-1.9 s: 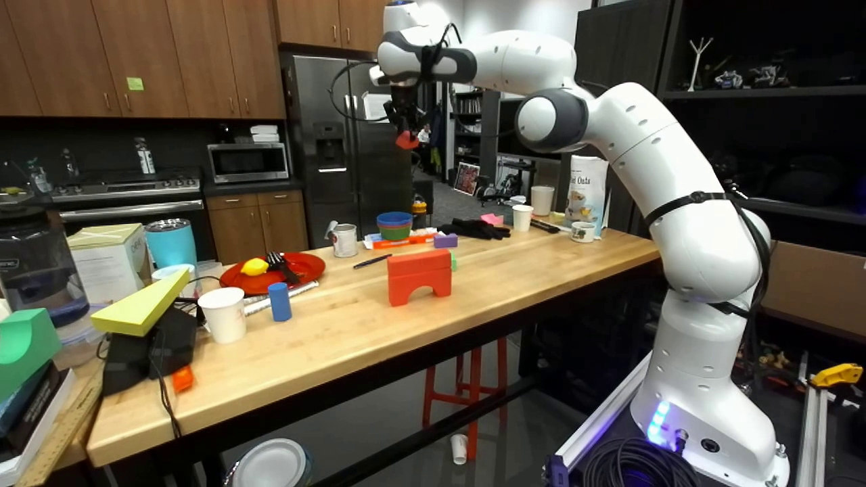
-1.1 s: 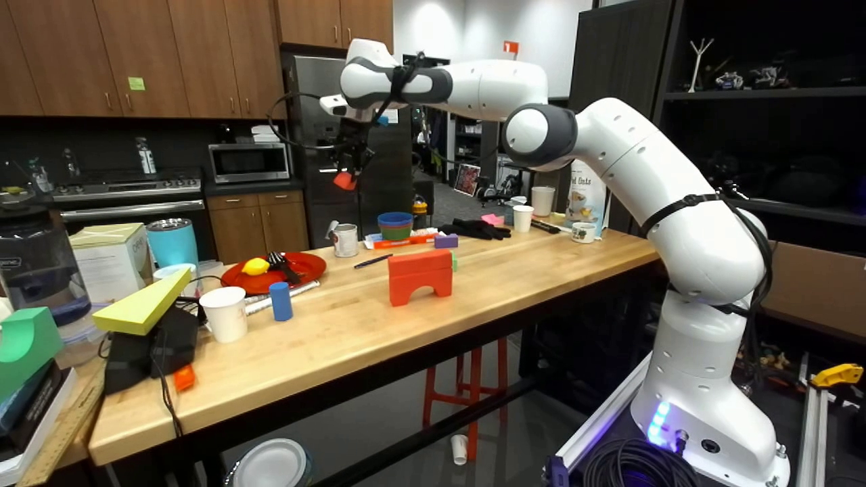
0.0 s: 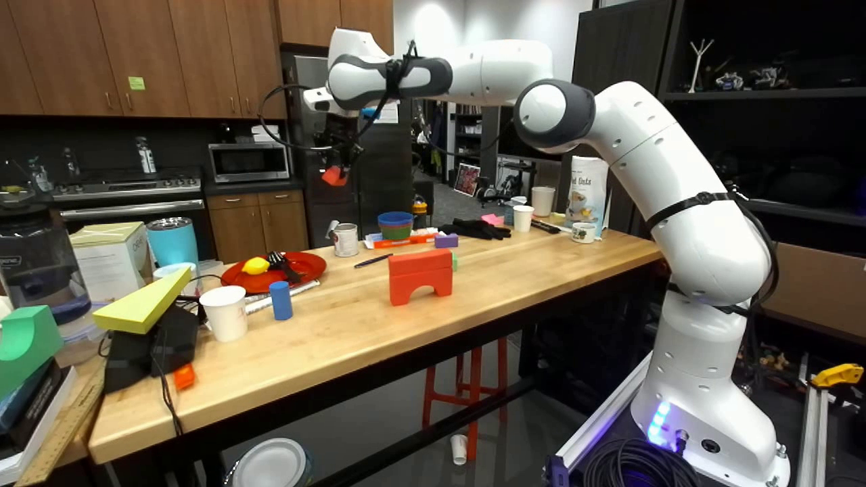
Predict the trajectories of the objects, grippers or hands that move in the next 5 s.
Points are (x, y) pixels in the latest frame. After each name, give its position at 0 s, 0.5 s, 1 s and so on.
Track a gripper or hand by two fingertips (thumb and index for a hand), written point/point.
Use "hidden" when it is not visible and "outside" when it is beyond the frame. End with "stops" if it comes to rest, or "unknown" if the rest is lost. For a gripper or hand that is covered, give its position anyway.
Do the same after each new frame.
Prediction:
red semicircular block: (334, 176) (351, 201) (356, 233) (356, 220) (355, 212) (352, 212) (346, 213) (336, 228) (341, 244) (348, 252) (356, 243)
gripper: (330, 171)/(342, 176) (346, 196)/(358, 200) (351, 229)/(364, 231) (352, 224)/(365, 225) (348, 197)/(362, 198) (348, 193)/(362, 194) (338, 211)/(353, 210) (324, 225)/(340, 225) (331, 249)/(344, 248) (338, 251)/(351, 250) (350, 243)/(362, 242)

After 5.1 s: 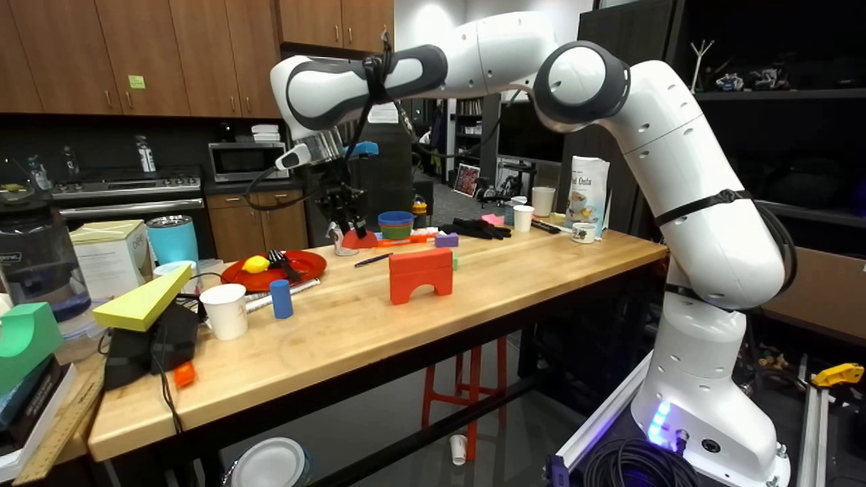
red semicircular block: (359, 239) (378, 233) (399, 234) (412, 236) (419, 239) (415, 241) (406, 247) stops
gripper: (351, 238)/(363, 237) (368, 233)/(378, 231) (395, 234)/(402, 229) (408, 238)/(412, 233) (412, 242)/(415, 237) (409, 243)/(411, 239) (398, 248)/(400, 246) stops

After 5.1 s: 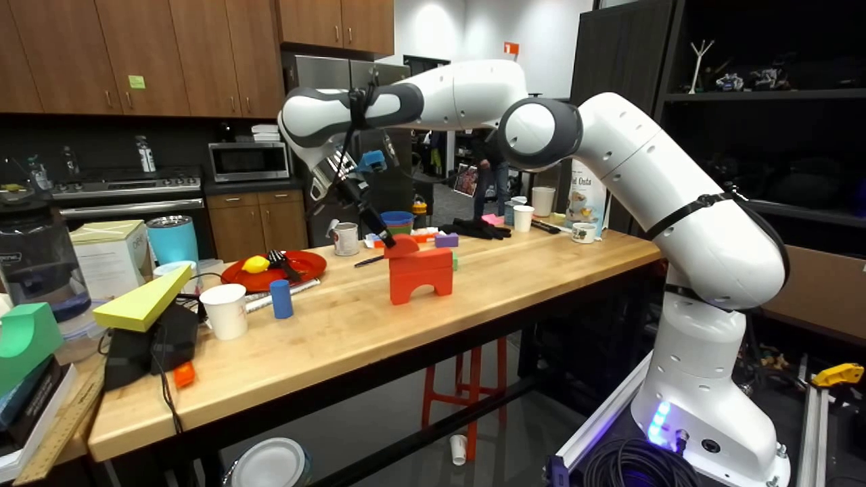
red semicircular block: (402, 248) (398, 253) (398, 259) (399, 265) hidden hidden hidden hidden hidden hidden hidden
human hand on the right: outside outside outside (509, 196)/(510, 200) (463, 204)/(467, 208) (369, 220)/(374, 225) (245, 242)/(251, 247) outside outside outside outside
gripper: (394, 245)/(394, 246) (392, 249)/(391, 251) (390, 249)/(389, 252) (389, 250)/(386, 254) (386, 250)/(381, 257) (384, 252)/(380, 260) (376, 259)/(379, 262) (374, 258)/(381, 259) (380, 245)/(387, 247) (375, 275)/(374, 283) (342, 352)/(323, 372)

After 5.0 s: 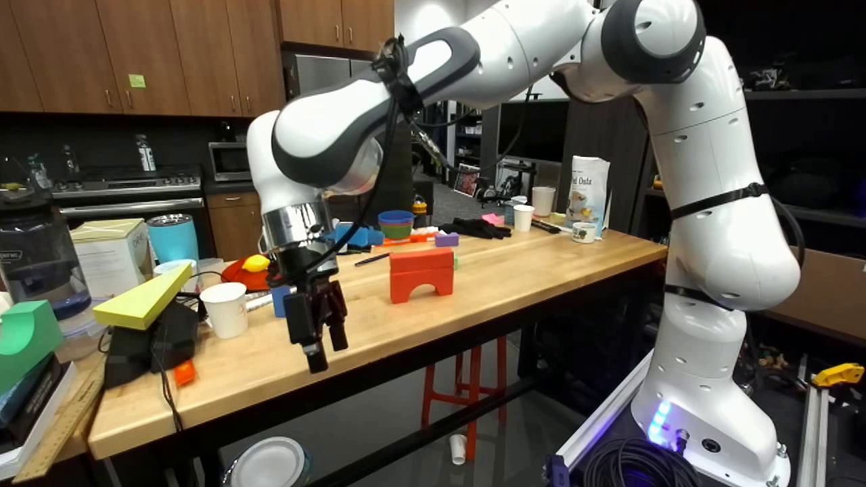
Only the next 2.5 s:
gripper: (342, 352)/(323, 372) (338, 402)/(313, 432) (342, 402)/(317, 433) (342, 402)/(318, 433) (361, 400)/(336, 445) (388, 436)/outside

